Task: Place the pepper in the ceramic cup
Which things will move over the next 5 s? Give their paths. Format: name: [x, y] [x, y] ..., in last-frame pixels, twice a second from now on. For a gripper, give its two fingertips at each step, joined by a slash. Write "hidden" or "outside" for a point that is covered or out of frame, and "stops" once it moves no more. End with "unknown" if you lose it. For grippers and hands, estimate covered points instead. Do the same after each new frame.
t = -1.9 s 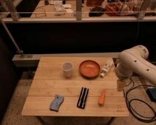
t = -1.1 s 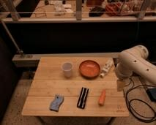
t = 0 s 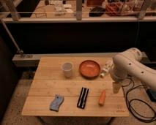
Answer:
robot's right gripper: [115, 93]/[110, 76] [113, 95]/[106, 78] [112, 96]/[104, 80] [111, 98]/[101, 82] [109, 99]/[99, 84] [107, 101]/[97, 86] [107, 102]/[96, 88] [107, 103]/[95, 90] [106, 104]/[95, 91] [105, 105]/[94, 93] [101, 103]/[96, 97]

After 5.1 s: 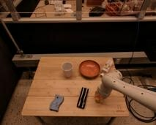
orange carrot-shaped pepper: [102, 96] [101, 92] [100, 88] [98, 84] [96, 80] [94, 76] [91, 72] [88, 69] [86, 68] [83, 67] [81, 66]
robot's right gripper: [100, 102]/[96, 98] [100, 96]/[99, 96] [98, 92]/[97, 91] [96, 89]/[95, 88] [93, 85]/[93, 84] [91, 82]/[91, 81] [88, 78]/[88, 77] [86, 76]/[85, 75] [83, 73]/[82, 72] [81, 72]/[80, 72] [78, 71]/[77, 70]

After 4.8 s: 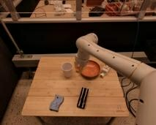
orange carrot-shaped pepper: [81, 66] [79, 65] [78, 64] [76, 63] [75, 63] [74, 63] [73, 64] [73, 64] stops
robot's right gripper: [79, 71]/[78, 70] [76, 69]/[75, 69] [74, 69]/[73, 68] [73, 68]/[72, 68] [72, 68]/[71, 68] [72, 69]/[71, 68] [72, 69]/[69, 67] [72, 70]/[69, 67] [72, 70]/[68, 67] stops

